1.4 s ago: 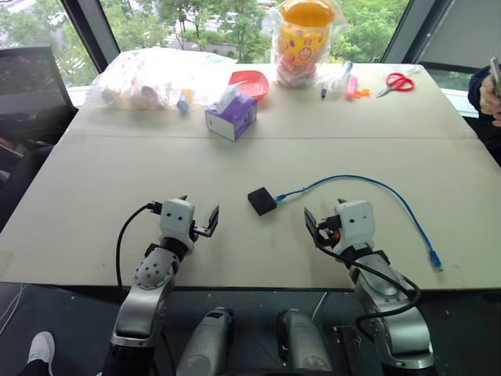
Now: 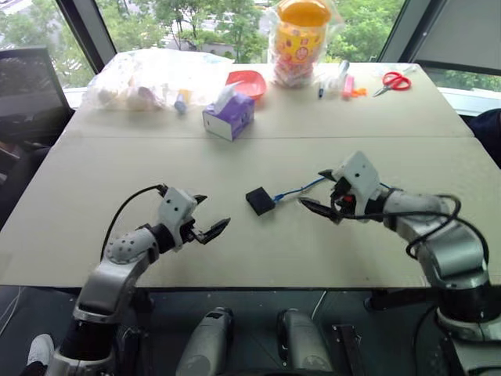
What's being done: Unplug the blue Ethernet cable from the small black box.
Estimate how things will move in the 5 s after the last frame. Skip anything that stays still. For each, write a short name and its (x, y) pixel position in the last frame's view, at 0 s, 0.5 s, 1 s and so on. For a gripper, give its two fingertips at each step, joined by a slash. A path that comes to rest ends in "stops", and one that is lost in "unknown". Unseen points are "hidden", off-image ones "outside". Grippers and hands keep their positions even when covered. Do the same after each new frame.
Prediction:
small black box: (260, 201) (256, 201) (248, 192) (242, 172) (237, 168) (239, 162) (240, 162) (241, 169) (243, 173) (243, 176) (243, 182)
blue Ethernet cable: (380, 183) (374, 181) (367, 181) (362, 181) (360, 184) (362, 183) (363, 183) (362, 189) (361, 192) (360, 194) (361, 197)
left gripper: (207, 197)/(230, 219) (200, 182)/(221, 207) (198, 166)/(220, 188) (215, 157)/(233, 174) (237, 158)/(244, 167) (244, 156)/(248, 163) (246, 156)/(249, 163) (248, 164)/(249, 172) (250, 168)/(251, 176) (250, 171)/(250, 179) (250, 178)/(250, 187)
right gripper: (298, 199)/(318, 173) (279, 201)/(288, 177) (266, 195)/(269, 184) (262, 175)/(263, 174) (262, 167)/(261, 171) (264, 158)/(263, 168) (264, 153)/(261, 175) (262, 169)/(264, 166) (258, 188)/(262, 172) (258, 187)/(261, 180) (258, 193)/(261, 186)

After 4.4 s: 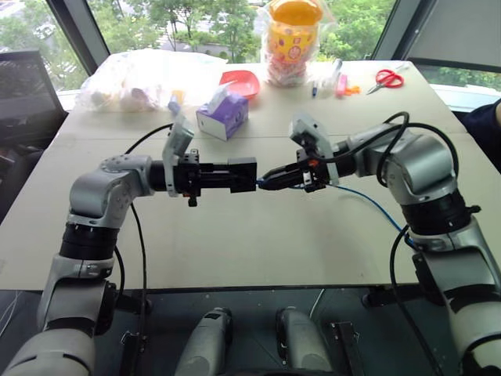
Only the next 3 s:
small black box: (243, 175) (243, 181) (243, 187) (241, 192) (236, 194) (240, 191) (243, 190)
left gripper: (250, 170)/(250, 178) (250, 176)/(250, 186) (250, 182)/(250, 192) (248, 188)/(247, 198) (244, 189)/(243, 200) (245, 186)/(247, 197) (244, 183)/(250, 196)
right gripper: (258, 186)/(261, 179) (258, 192)/(261, 184) (258, 198)/(261, 190) (261, 200)/(264, 193) (276, 210)/(280, 191) (282, 204)/(294, 180) (283, 193)/(300, 170)

